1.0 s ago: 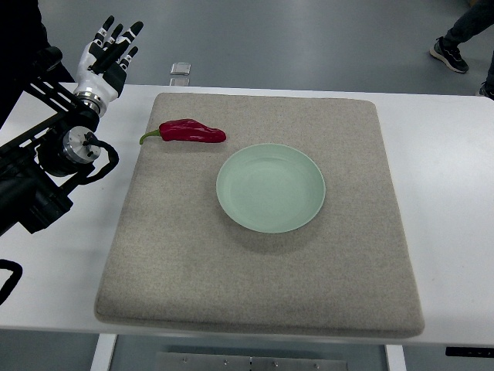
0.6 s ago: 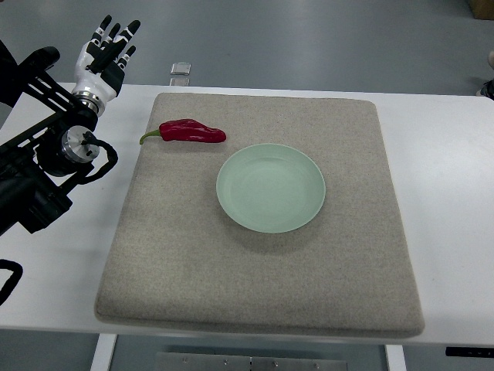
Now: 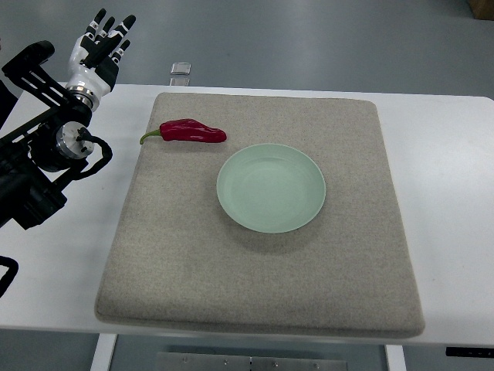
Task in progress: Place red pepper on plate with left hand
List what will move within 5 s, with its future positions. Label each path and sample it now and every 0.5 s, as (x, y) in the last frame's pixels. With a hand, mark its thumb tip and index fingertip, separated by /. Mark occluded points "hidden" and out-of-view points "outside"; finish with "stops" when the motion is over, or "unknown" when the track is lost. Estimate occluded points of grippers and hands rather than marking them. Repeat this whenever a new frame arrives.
black and white robot hand: (134, 16)/(104, 10) (149, 25)/(115, 3) (182, 63)/(156, 4) (182, 89)/(171, 31) (181, 116)/(186, 59) (181, 142)/(201, 87) (185, 143)/(202, 101) (188, 144)/(204, 111) (190, 144)/(203, 118) (190, 142)/(202, 120) (190, 140)/(201, 122)

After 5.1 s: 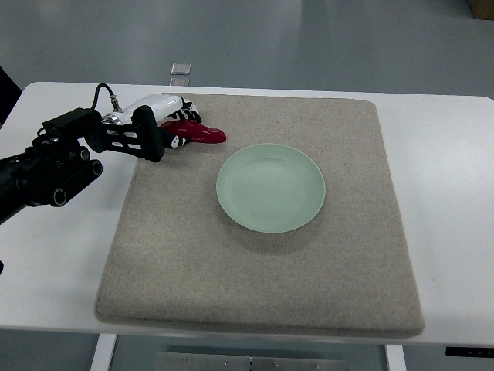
red pepper: (188, 131) (190, 126) (233, 121) (266, 154) (285, 174) stops
black and white robot hand: (190, 140)/(201, 122) (194, 132)/(202, 117) (236, 128)/(246, 113) (268, 161)/(280, 147) (284, 184)/(301, 162) (277, 191)/(306, 149) (269, 174)/(294, 114) (239, 85)/(216, 29) (161, 45)/(123, 31) (138, 37)/(102, 30) (138, 38)/(102, 31)

